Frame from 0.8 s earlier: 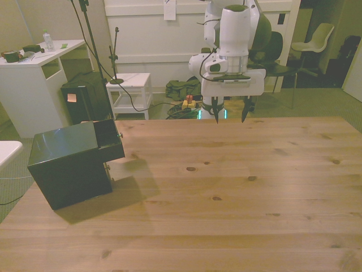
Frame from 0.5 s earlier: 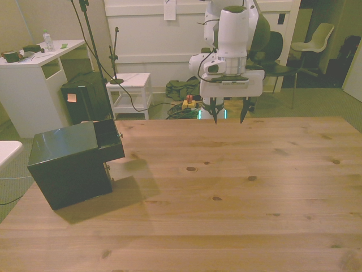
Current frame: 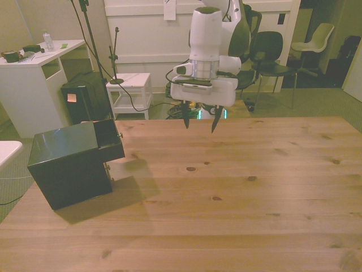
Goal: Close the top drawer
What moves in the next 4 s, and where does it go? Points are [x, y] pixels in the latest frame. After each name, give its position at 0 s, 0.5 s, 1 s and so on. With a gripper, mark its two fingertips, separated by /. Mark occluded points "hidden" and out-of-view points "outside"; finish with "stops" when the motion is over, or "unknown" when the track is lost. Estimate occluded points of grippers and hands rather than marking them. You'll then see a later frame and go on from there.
black top drawer: [97, 143] [97, 143] [97, 143] [97, 143] [97, 143] [97, 143] [92, 144] [84, 145] [79, 147]
gripper: [188, 126]/[211, 130] [150, 127]/[169, 135] [131, 123]/[145, 132] [132, 126]/[143, 134] [130, 127]/[134, 131] [121, 124]/[122, 125] [114, 125]/[114, 125] [104, 125]/[104, 125] [97, 125]/[97, 125]

